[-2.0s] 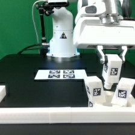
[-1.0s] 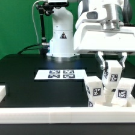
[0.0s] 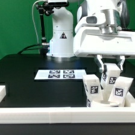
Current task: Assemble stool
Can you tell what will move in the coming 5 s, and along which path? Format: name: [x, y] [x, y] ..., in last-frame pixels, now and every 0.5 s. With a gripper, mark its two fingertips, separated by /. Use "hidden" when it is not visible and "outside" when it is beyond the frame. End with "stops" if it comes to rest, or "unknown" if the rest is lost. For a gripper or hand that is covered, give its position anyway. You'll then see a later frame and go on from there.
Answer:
white tagged stool leg: [110, 79] [106, 79] [105, 79] [105, 79] [105, 79] [105, 79] [105, 79] [105, 79] [105, 79] stops
white tagged stool leg: [93, 88] [92, 88] [92, 88] [92, 88] [92, 88] [92, 88] [92, 88] [92, 88] [93, 88] [92, 88] [87, 86]
white tagged stool leg: [121, 91] [121, 91] [120, 91] [120, 91] [120, 91] [120, 91] [120, 91] [120, 91] [121, 91] [119, 91] [111, 91]
round white stool seat: [106, 100] [106, 100] [106, 100] [106, 100] [106, 100] [106, 100] [106, 100] [106, 100] [106, 100] [105, 100] [101, 100]
gripper: [106, 71]/[117, 71] [102, 71]/[121, 71] [101, 65]/[122, 66] [95, 61]/[116, 61] [92, 62]/[114, 62] [94, 62]/[116, 60] [94, 68]/[117, 65] [93, 70]/[116, 67] [94, 73]/[116, 70] [99, 72]/[111, 71] [99, 72]/[111, 72]

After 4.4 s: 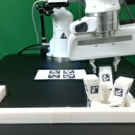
white tagged stool leg: [106, 79] [106, 79] [106, 79] [106, 80] [107, 80] [105, 82] stops
white tagged stool leg: [93, 88] [88, 86] [84, 85] [80, 83] [79, 81] [81, 80] [82, 79] stops
white tagged stool leg: [121, 91] [113, 91] [105, 91] [98, 91] [89, 90] [79, 89] [77, 87] stops
round white stool seat: [106, 100] [102, 100] [97, 100] [93, 100] [90, 99] [87, 98] stops
gripper: [99, 72]/[111, 71] [99, 72]/[111, 72] [99, 72]/[110, 73] [101, 71]/[111, 74] [103, 72]/[109, 74] [103, 74]/[105, 75] [105, 74]/[104, 76] [107, 71]/[108, 76] [105, 72]/[110, 76] [104, 70]/[120, 71] [101, 71]/[122, 70]

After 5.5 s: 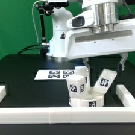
white tagged stool leg: [105, 82] [105, 82] [105, 82] [105, 82] [105, 82] [98, 82] [95, 83] [93, 83] [91, 84] [89, 84] [89, 84]
white tagged stool leg: [82, 79] [82, 79] [82, 79] [82, 79] [87, 78] [86, 78] [84, 78] [82, 78] [81, 78] stops
white tagged stool leg: [77, 87] [77, 87] [77, 87] [77, 87] [78, 85] [73, 84] [70, 84] [67, 84] [65, 84] [64, 84] [64, 84]
round white stool seat: [86, 98] [86, 98] [86, 98] [86, 98] [88, 97] [85, 97] [83, 97] [81, 97] [79, 97] [78, 97] [78, 97]
gripper: [94, 73]/[118, 70] [94, 72]/[117, 69] [99, 75]/[112, 70] [98, 77]/[105, 72] [99, 75]/[103, 73] [91, 76]/[96, 74] [80, 80]/[88, 78] [80, 80]/[89, 79] [78, 77]/[96, 74] [78, 77]/[96, 74] [80, 76]/[98, 72]

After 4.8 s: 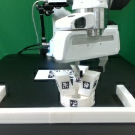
white tagged stool leg: [89, 84] [89, 84] [89, 85] [88, 85] [85, 86] [93, 86] [98, 86] [100, 86] [99, 86] [98, 86] [98, 86]
white tagged stool leg: [80, 79] [80, 79] [80, 79] [81, 79] [84, 79] [95, 79] [105, 80] [114, 82] [119, 83] stops
white tagged stool leg: [64, 84] [64, 84] [64, 84] [64, 84] [64, 84] [75, 84] [82, 83] [87, 82] [92, 80] stops
round white stool seat: [78, 97] [78, 97] [78, 97] [78, 97] [78, 97] [89, 97] [96, 97] [101, 97] [104, 98] stops
gripper: [81, 76]/[98, 72] [78, 78]/[96, 74] [81, 78]/[91, 76] [80, 78]/[91, 76] [78, 78]/[91, 77] [87, 77]/[100, 78] [96, 77]/[106, 78] [103, 77]/[108, 78] [104, 76]/[105, 78] [103, 72]/[106, 75] [97, 68]/[110, 68]

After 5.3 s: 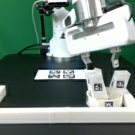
white tagged stool leg: [98, 86] [98, 86] [98, 86] [98, 86] [98, 86] [98, 86] [99, 87] [99, 88] [100, 88] [101, 88] [102, 88]
white tagged stool leg: [119, 84] [119, 84] [119, 84] [119, 84] [119, 84] [119, 84] [120, 84] [121, 85] stops
gripper: [93, 69]/[112, 67] [88, 71]/[114, 68] [86, 72]/[111, 69] [94, 74]/[107, 71] [96, 75]/[101, 73] [99, 79]/[100, 75] [99, 78]/[100, 76] [97, 79]/[103, 77] [95, 78]/[105, 77] [94, 78]/[107, 78] [95, 78]/[109, 78]

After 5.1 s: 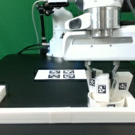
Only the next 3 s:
white tagged stool leg: [102, 88] [104, 89] [107, 89] [109, 89] [111, 89] [113, 89] [115, 89]
white tagged stool leg: [121, 85] [121, 85] [121, 84] [121, 84] [120, 82] [115, 80] [113, 80]
white tagged stool leg: [94, 82] [94, 82] [94, 82] [94, 82] [93, 81] [92, 83] [91, 84]
gripper: [96, 78]/[109, 78] [98, 77]/[109, 78] [103, 77]/[112, 78] [106, 76]/[111, 78] [110, 76]/[109, 79] [115, 76]/[111, 79] [118, 75]/[109, 80]

